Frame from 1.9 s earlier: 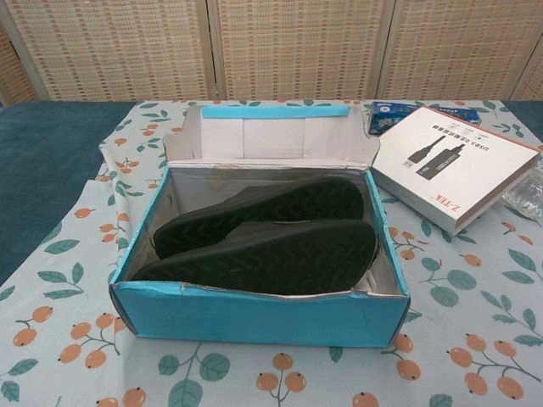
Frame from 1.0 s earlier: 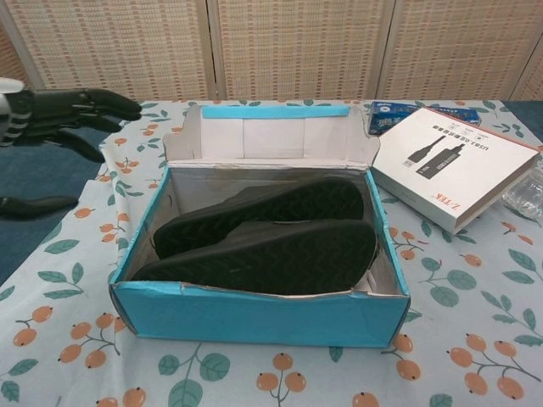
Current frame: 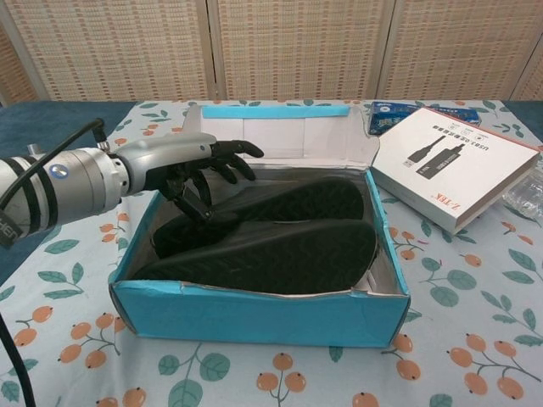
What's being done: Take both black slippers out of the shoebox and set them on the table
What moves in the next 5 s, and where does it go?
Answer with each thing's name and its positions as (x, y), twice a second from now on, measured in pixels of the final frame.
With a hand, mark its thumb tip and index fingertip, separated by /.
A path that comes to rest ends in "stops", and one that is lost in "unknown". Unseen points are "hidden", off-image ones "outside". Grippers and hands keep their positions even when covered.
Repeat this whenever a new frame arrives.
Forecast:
black slipper: (261, 217) (255, 216) (253, 216) (251, 222) (248, 223) (261, 188) (184, 115) (59, 90) (13, 174) (18, 182) (25, 191)
black slipper: (265, 262) (262, 254) (259, 254) (256, 262) (254, 263) (269, 255) (270, 248) stops
open turquoise shoebox: (263, 237) (259, 230) (258, 231) (255, 237) (253, 238) (271, 229) (277, 227) stops
five-fingered robot hand: (237, 217)/(262, 155) (219, 238)/(252, 174) (209, 250)/(250, 184) (202, 258)/(241, 198) (189, 260)/(219, 214) (207, 230)/(232, 178) (119, 170)/(146, 104) outside outside outside outside

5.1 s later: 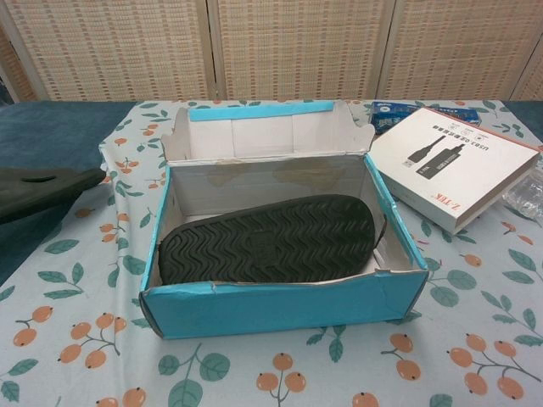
black slipper: (27, 193) (42, 226) stops
black slipper: (268, 244) (268, 244) (268, 244) (268, 244) (268, 245) (262, 256) (246, 296) (240, 285) (206, 226) (126, 133) (21, 114)
open turquoise shoebox: (277, 227) (277, 227) (277, 227) (277, 227) (276, 227) (269, 236) (255, 276) stops
five-fingered robot hand: outside outside (33, 188)/(57, 103) (180, 208)/(218, 134) (237, 237)/(269, 173) (229, 264)/(258, 220) (230, 269)/(246, 251) (235, 251)/(252, 238) (214, 183)/(236, 175) (159, 90)/(187, 80) outside

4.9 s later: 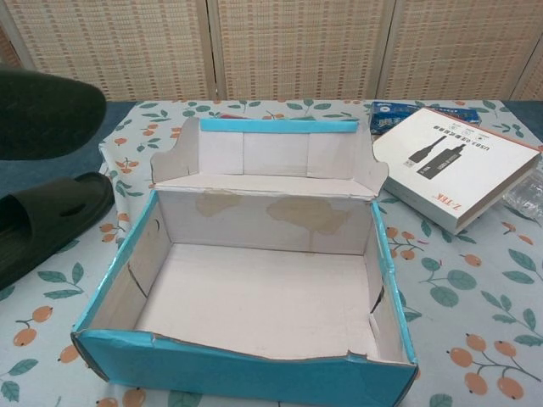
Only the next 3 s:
black slipper: (42, 226) (42, 226) (42, 226) (43, 228) (51, 241) (54, 245) (54, 245)
black slipper: (21, 114) hidden (2, 181) (4, 188) (9, 199) (14, 202) (14, 203)

